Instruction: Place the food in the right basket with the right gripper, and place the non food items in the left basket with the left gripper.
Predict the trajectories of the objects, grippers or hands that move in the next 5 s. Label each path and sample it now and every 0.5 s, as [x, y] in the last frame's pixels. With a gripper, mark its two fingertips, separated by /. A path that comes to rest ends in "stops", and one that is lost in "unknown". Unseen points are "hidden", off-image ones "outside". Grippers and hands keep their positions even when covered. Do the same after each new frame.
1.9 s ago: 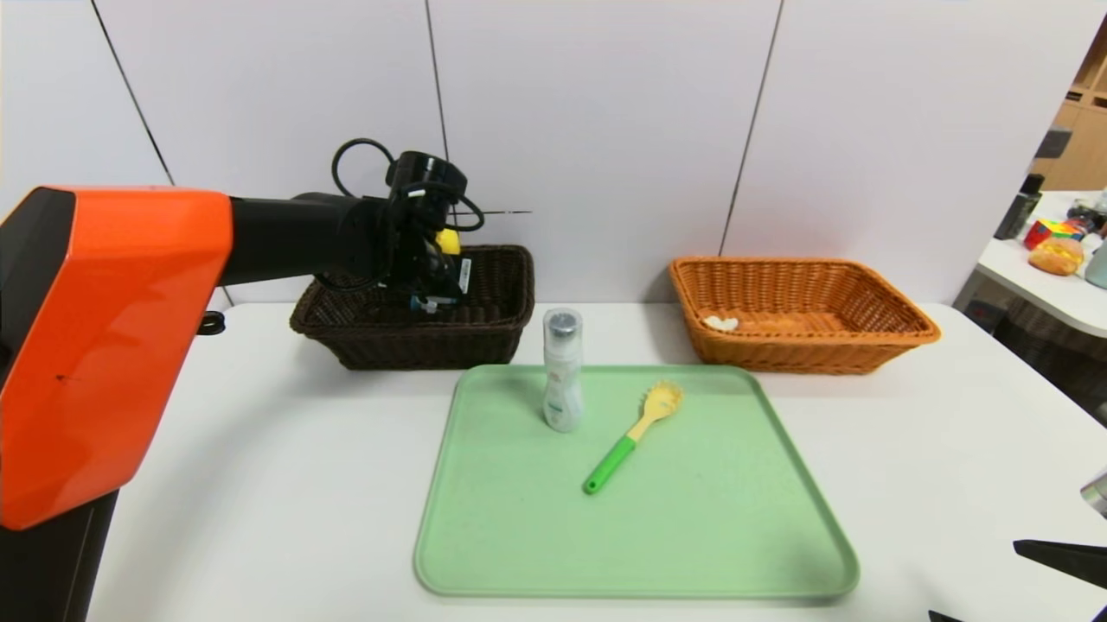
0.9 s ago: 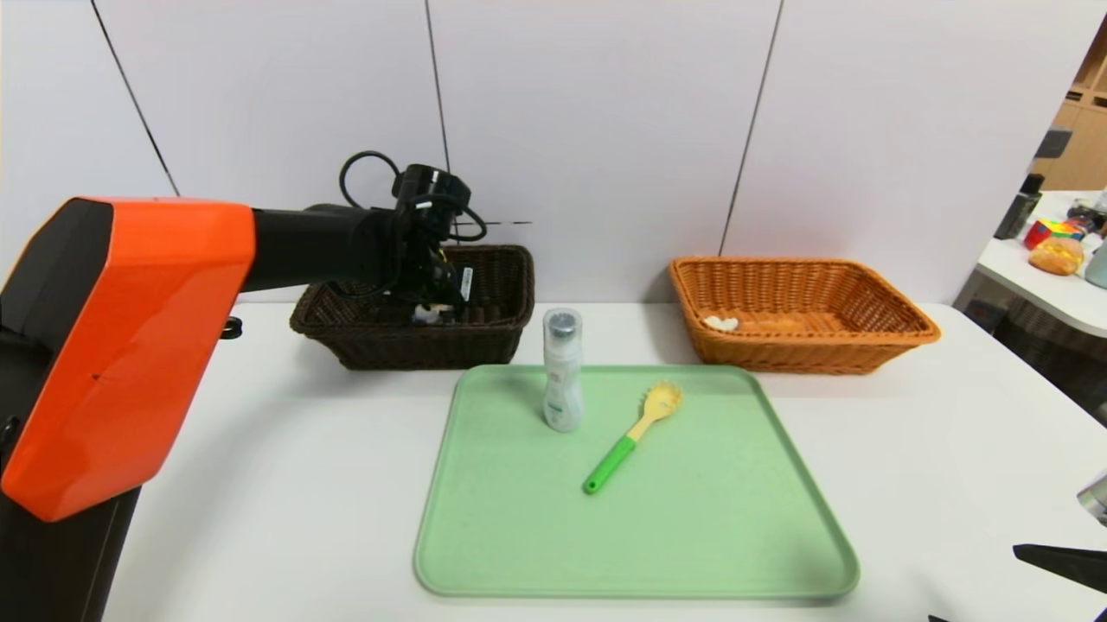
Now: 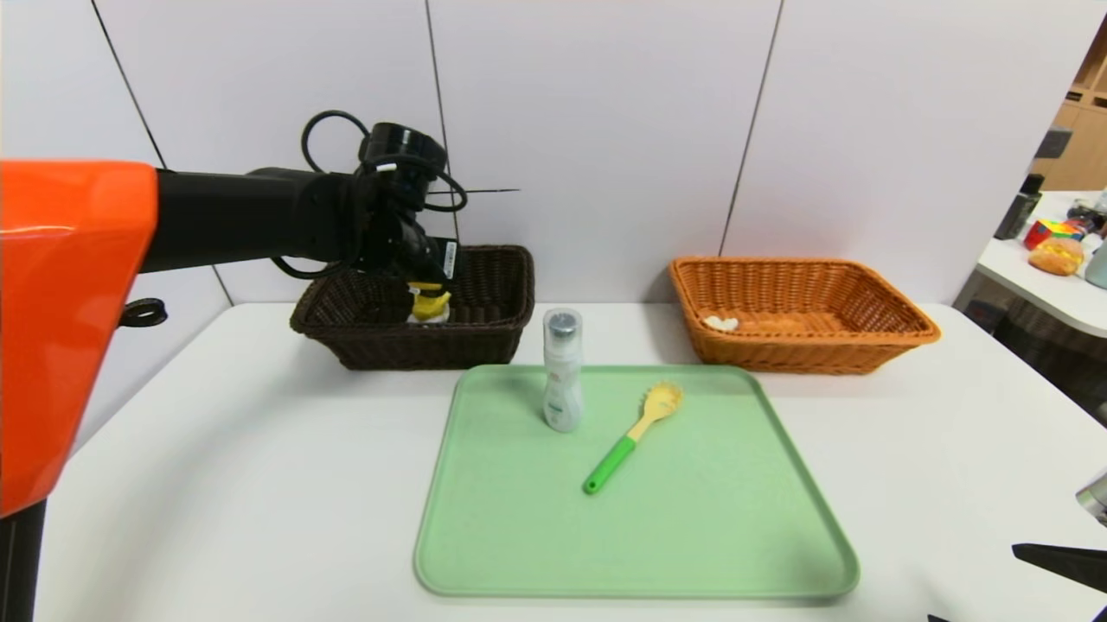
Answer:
robot's left gripper: [392, 263]/[459, 269] [357, 240]/[437, 245] [336, 260]/[431, 271] [359, 325]/[460, 355] [418, 382]/[516, 428] [479, 402]/[572, 451] [492, 369]/[573, 409] [497, 361]/[573, 394] [510, 349]/[585, 379] [517, 352]/[591, 382] [530, 351]/[603, 382]

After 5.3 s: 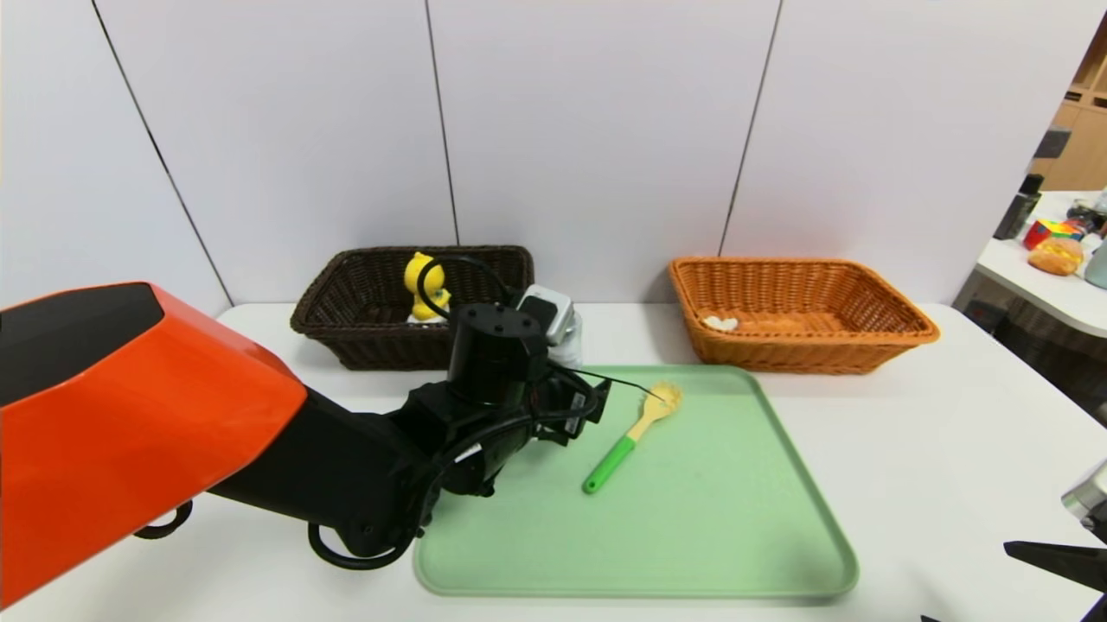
white bottle with clear cap: [562, 370] [563, 368] [566, 365] [564, 360] [557, 318] [512, 258] [460, 210] [472, 228] [485, 252] [485, 272] [484, 278]
robot's left gripper: [534, 351]/[607, 381] [540, 349]/[609, 377] [560, 357]/[584, 367] [559, 354]/[580, 363] [552, 318]/[576, 328] [511, 262]/[538, 271] [454, 212]/[479, 217] [465, 226]/[487, 231] [482, 250]/[502, 255] [477, 271]/[497, 276] [465, 271]/[500, 281]

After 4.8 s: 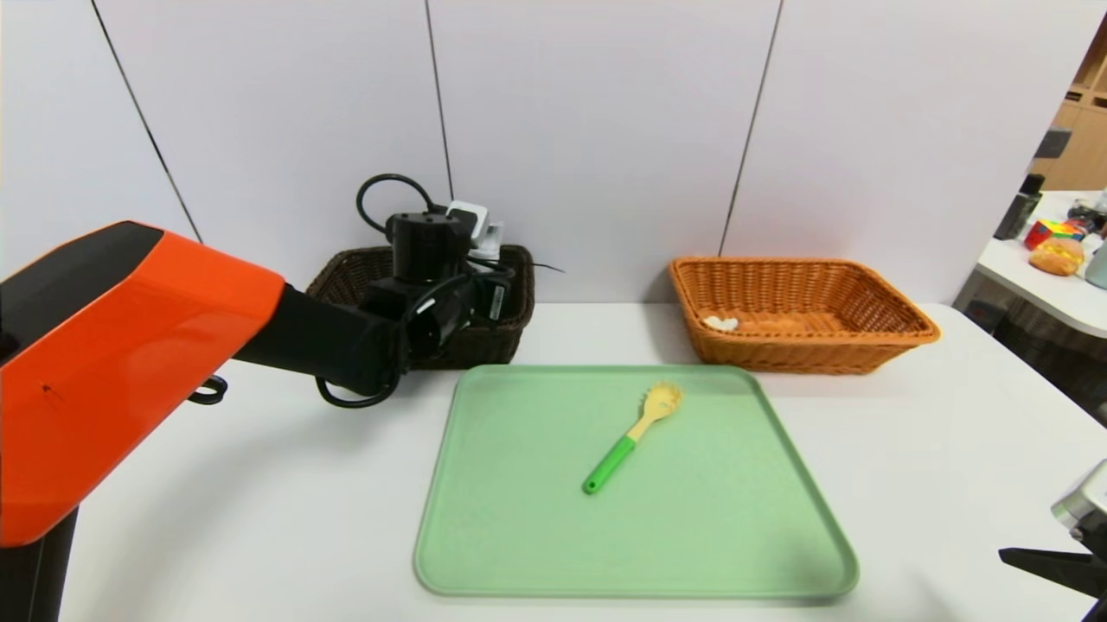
robot's left gripper: [473, 274]/[494, 279] [458, 264]/[506, 277] [438, 219]/[503, 234] [453, 215]/[535, 244] [519, 293]/[603, 344] [562, 352]/[638, 411] [580, 366]/[650, 424] [597, 379]/[665, 439] [611, 390]/[680, 451] [610, 408]/[677, 469] [600, 402]/[671, 452]

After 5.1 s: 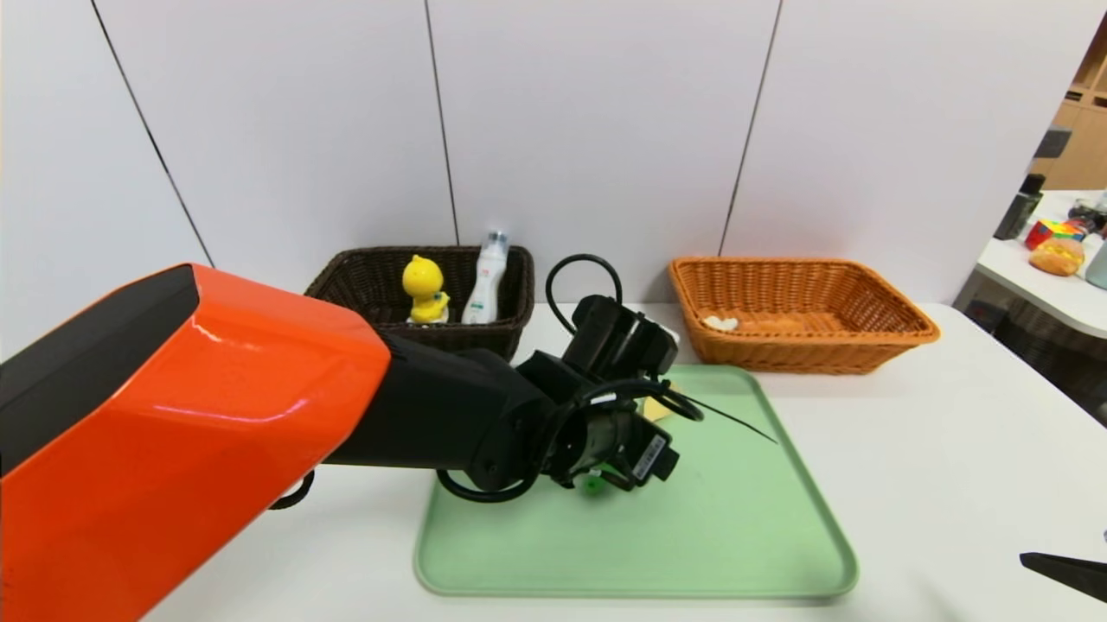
wooden pasta spoon with green handle: [635, 435] [635, 435] [635, 435] [635, 435] [634, 435] [632, 432] [630, 409] [628, 359] [550, 283] [479, 234] [452, 226]
robot's left gripper: [599, 399]/[670, 449] [597, 402]/[671, 445] [600, 412]/[675, 453] [600, 418]/[675, 456] [606, 426]/[660, 453] [630, 435]/[635, 437] [633, 421]/[639, 424] [628, 365]/[635, 368] [554, 290]/[560, 292] [478, 235]/[483, 236] [444, 231]/[449, 233]

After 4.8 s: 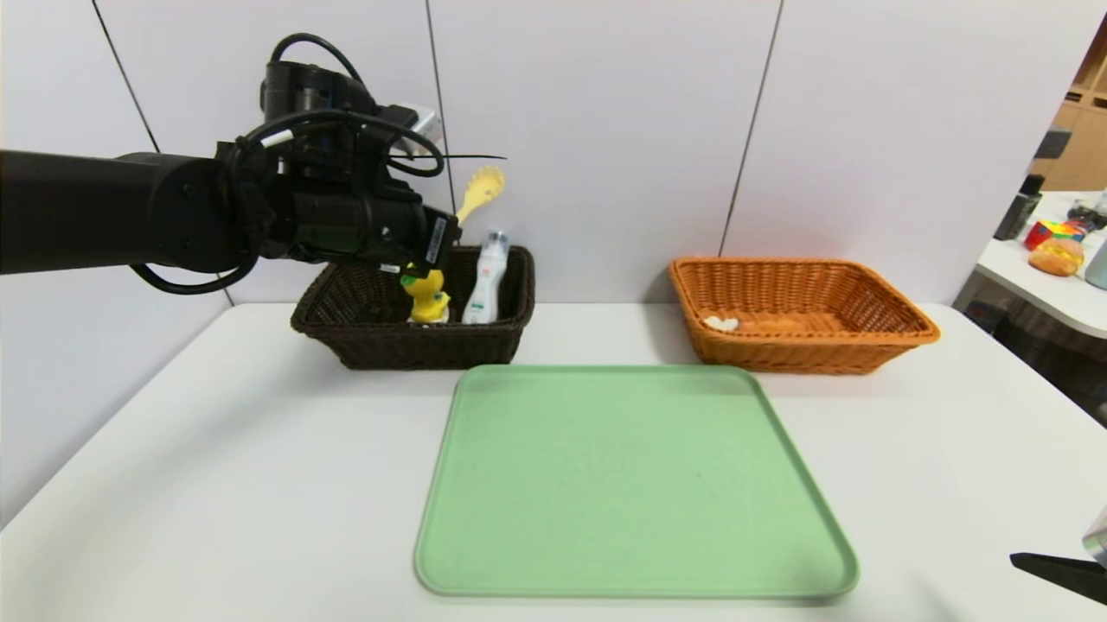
wooden pasta spoon with green handle: [455, 223] [448, 231] [437, 245] [443, 259] [450, 276] [445, 285] hidden hidden hidden hidden hidden
robot's left gripper: [453, 229]/[458, 231] [437, 245]/[441, 248] [424, 254]/[426, 258] [436, 264]/[438, 268] [443, 283]/[445, 287] [437, 291]/[439, 294] [431, 279]/[445, 308] [421, 252]/[443, 298] [387, 207]/[419, 265] [305, 229]/[362, 273] [234, 293]/[306, 326]
robot's right gripper: outside/[1014, 567] outside/[1010, 568] outside/[1008, 572] outside/[1003, 568] outside/[1003, 569] outside/[996, 566] outside/[993, 565] outside/[989, 559] outside/[979, 550] [906, 617]/[980, 540] [910, 597]/[990, 525]

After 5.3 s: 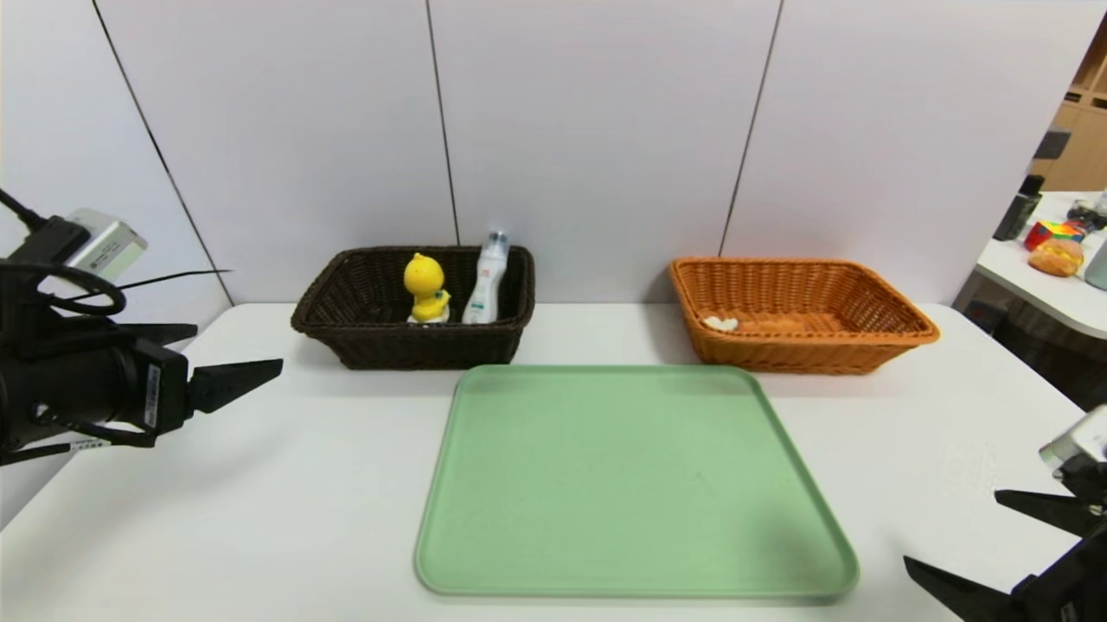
robot's left gripper: [199, 334]/[278, 362] [150, 413]/[240, 438] [116, 459]/[214, 479] [97, 486]/[199, 504] [65, 519]/[174, 543] [27, 571]/[142, 602] [1, 588]/outside [24, 601]/outside outside outside outside
robot's right gripper: [912, 568]/[997, 504] [919, 539]/[1012, 482] [926, 492]/[1033, 450] [968, 461]/[1091, 433] [1067, 466]/outside outside outside outside outside outside outside

